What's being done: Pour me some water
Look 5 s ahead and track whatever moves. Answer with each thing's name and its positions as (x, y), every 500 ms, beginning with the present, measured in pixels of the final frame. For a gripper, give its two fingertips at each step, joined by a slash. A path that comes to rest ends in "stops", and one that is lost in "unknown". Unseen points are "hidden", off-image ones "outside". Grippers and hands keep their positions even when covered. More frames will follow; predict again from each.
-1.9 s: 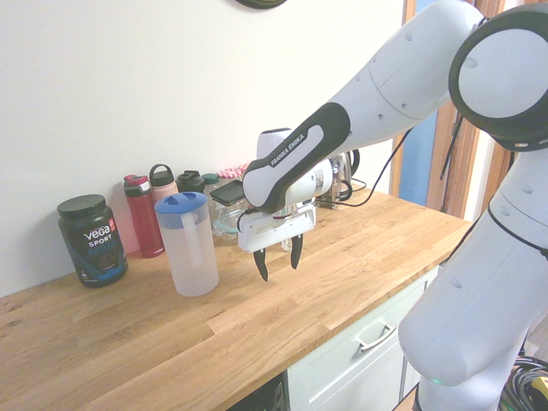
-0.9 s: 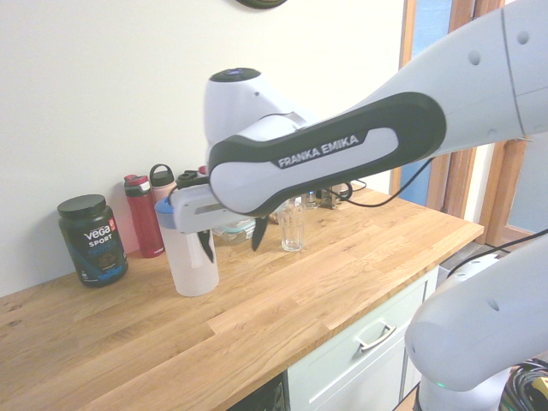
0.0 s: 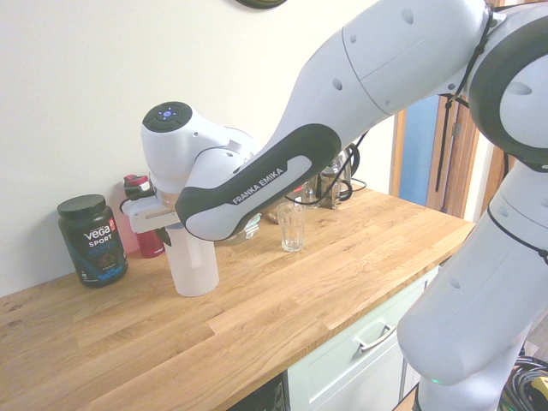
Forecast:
translucent pitcher with blue lid: (188, 244) (188, 244) (185, 245) (185, 236) (239, 232) (306, 217) (347, 200) (354, 192) (352, 185) (353, 189) (344, 192)
robot gripper: (170, 246)/(214, 235) (175, 245)/(213, 235) (181, 244)/(199, 238) (186, 230)/(200, 224) (252, 215)/(262, 210) (324, 195)/(331, 190) (366, 177)/(371, 173) (368, 169)/(371, 166) (358, 164)/(362, 161) (355, 168)/(358, 164) (341, 170)/(344, 166)

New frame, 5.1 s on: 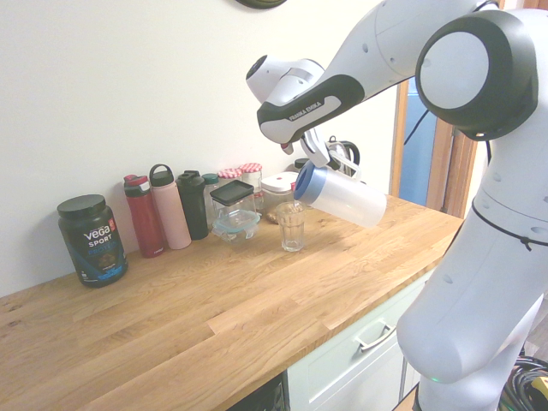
translucent pitcher with blue lid: (340, 193) (338, 193) (340, 188) (341, 182) (344, 181) (348, 182) (320, 176) (252, 210) (218, 231) (192, 248) (200, 249)
robot gripper: (336, 170)/(339, 166) (333, 170)/(337, 166) (342, 169)/(347, 164) (352, 167)/(357, 161) (363, 168)/(369, 162) (371, 171)/(379, 165) (344, 178)/(351, 173) (279, 206)/(288, 201) (237, 230)/(247, 224) (204, 248)/(216, 243) (207, 247)/(223, 240)

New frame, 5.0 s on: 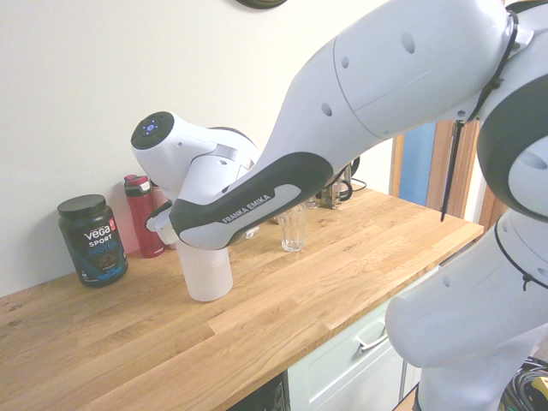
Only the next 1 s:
robot gripper: (207, 247)/(223, 240) (210, 248)/(230, 237) (213, 249)/(236, 234)

